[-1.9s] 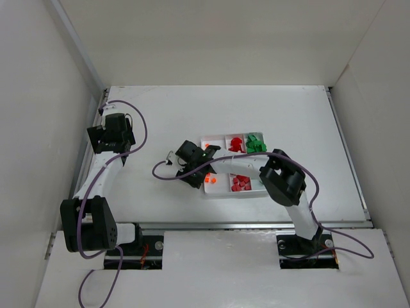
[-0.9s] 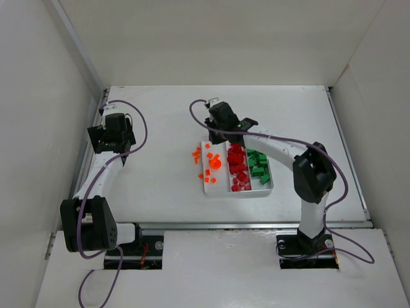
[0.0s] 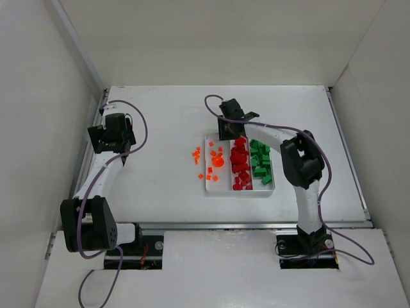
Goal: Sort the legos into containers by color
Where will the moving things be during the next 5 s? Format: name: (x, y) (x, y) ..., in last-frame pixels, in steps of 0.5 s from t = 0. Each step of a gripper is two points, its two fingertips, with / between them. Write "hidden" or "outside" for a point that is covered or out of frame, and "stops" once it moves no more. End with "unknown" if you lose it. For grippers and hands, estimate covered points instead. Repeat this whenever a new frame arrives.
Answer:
small orange lego: (196, 162) (196, 162) hidden hidden hidden hidden hidden (223, 158) hidden hidden hidden
robot's right gripper: (221, 138)/(228, 138) (209, 142)/(218, 138) (189, 157)/(197, 151) (192, 161)/(196, 158) (194, 162)/(194, 162) (199, 146)/(199, 146) (216, 141)/(225, 139) (201, 156)/(210, 148) (194, 179)/(200, 170) (197, 181)/(202, 173) (197, 182)/(198, 179)

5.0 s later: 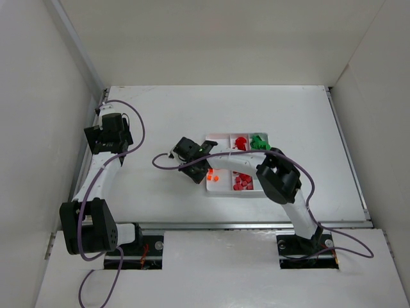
small orange lego: hidden (197, 157) (197, 157) (197, 157) (197, 157) hidden hidden hidden (212, 151) stops
robot's left gripper: (96, 146)/(120, 139) (96, 146)/(120, 139) (101, 146)/(125, 140) (102, 147)/(126, 141) (102, 147)/(126, 141) (102, 147)/(126, 141) (102, 147)/(126, 141) (106, 147)/(130, 142) (114, 145)/(135, 142) (175, 142)/(189, 154) (189, 148)/(196, 157)
robot's right gripper: (197, 182)/(198, 179) (207, 143)/(210, 141) (208, 144)/(219, 139) (189, 156)/(195, 151) (193, 161)/(200, 154) (193, 159)/(197, 156) (201, 147)/(204, 145) (219, 145)/(223, 144) (216, 144)/(228, 141) (223, 136)/(235, 134) (226, 136)/(239, 134)

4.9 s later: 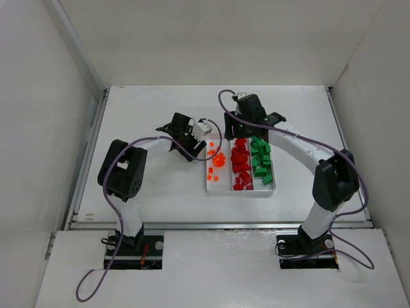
small orange lego: hidden (195, 154) (197, 156) hidden hidden hidden (194, 166) (192, 169) (192, 170) hidden hidden
robot's left gripper: (188, 148)/(196, 157) (192, 153)/(194, 155) (191, 152)/(192, 154) (195, 156)/(201, 164) (200, 155)/(201, 157) (192, 153)/(194, 155) (209, 151)/(213, 158) (200, 146)/(206, 153) (189, 158)/(196, 168) (192, 165)/(195, 168) (194, 161)/(196, 163)
robot's right gripper: (226, 136)/(239, 134) (227, 136)/(240, 134) (227, 137)/(240, 134) (229, 137)/(242, 135) (230, 137)/(243, 134) (230, 136)/(243, 134) (231, 135)/(244, 133) (232, 135)/(246, 132) (233, 138)/(246, 136) stops

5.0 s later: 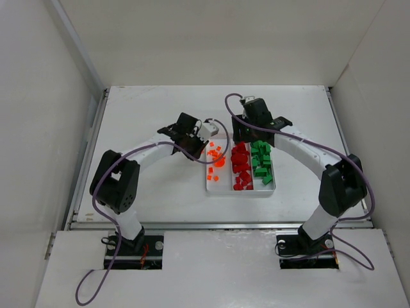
small orange lego: hidden hidden (199, 148) (199, 148) (199, 148) hidden hidden hidden hidden (215, 153) (215, 153)
robot's left gripper: (198, 155)/(200, 157) (216, 156)/(222, 167) (197, 140)/(200, 142) (192, 143)/(196, 147) (192, 143)/(196, 149) (196, 145)/(200, 152) (200, 148)/(200, 149) (198, 140)/(199, 142) (213, 146)/(220, 155) (202, 138)/(205, 140) (194, 144)/(200, 150)
robot's right gripper: (234, 139)/(248, 136) (236, 136)/(250, 134) (236, 137)/(250, 135) (236, 138)/(249, 136) (236, 137)/(250, 135) (237, 137)/(251, 135) (239, 139)/(253, 137) (240, 140)/(253, 138) (241, 139)/(255, 138) (238, 142)/(251, 140) (226, 143)/(238, 142)

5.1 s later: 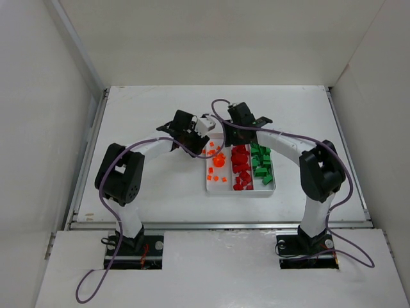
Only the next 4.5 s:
robot's left gripper: (194, 145)/(201, 153) (200, 147)/(204, 157) (202, 148)/(204, 153) (203, 149)/(204, 151) (198, 150)/(199, 152) (201, 142)/(203, 144) (214, 144)/(219, 152) (188, 119)/(200, 127) (116, 121)/(135, 118) (117, 120)/(136, 117)
robot's right gripper: (226, 144)/(238, 142) (225, 143)/(236, 142) (225, 143)/(237, 142) (226, 143)/(238, 141) (226, 143)/(238, 141) (234, 134)/(246, 133) (240, 132)/(253, 132) (268, 114)/(290, 119) (336, 124)/(356, 140) (339, 121)/(357, 139)

